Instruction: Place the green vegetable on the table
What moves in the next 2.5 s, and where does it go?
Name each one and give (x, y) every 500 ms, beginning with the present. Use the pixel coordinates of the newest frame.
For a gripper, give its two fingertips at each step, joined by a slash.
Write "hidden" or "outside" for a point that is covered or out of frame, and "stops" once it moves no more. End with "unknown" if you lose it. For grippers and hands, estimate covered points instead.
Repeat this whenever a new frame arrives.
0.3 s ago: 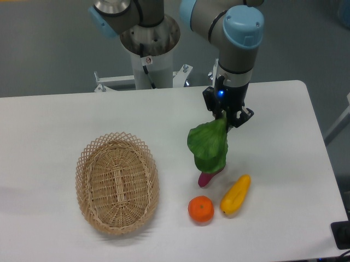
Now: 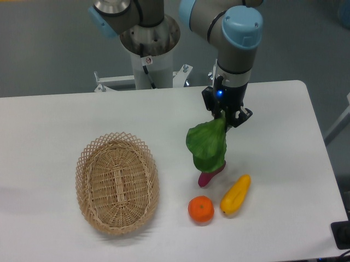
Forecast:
green leafy vegetable: (208, 143) (198, 140) (192, 140) (193, 143) (196, 144) (196, 144)
gripper: (227, 130)/(216, 123) (215, 128)/(206, 120) (212, 130)/(205, 122) (210, 134)/(204, 125) (228, 139)/(211, 120) (246, 139)/(222, 121)

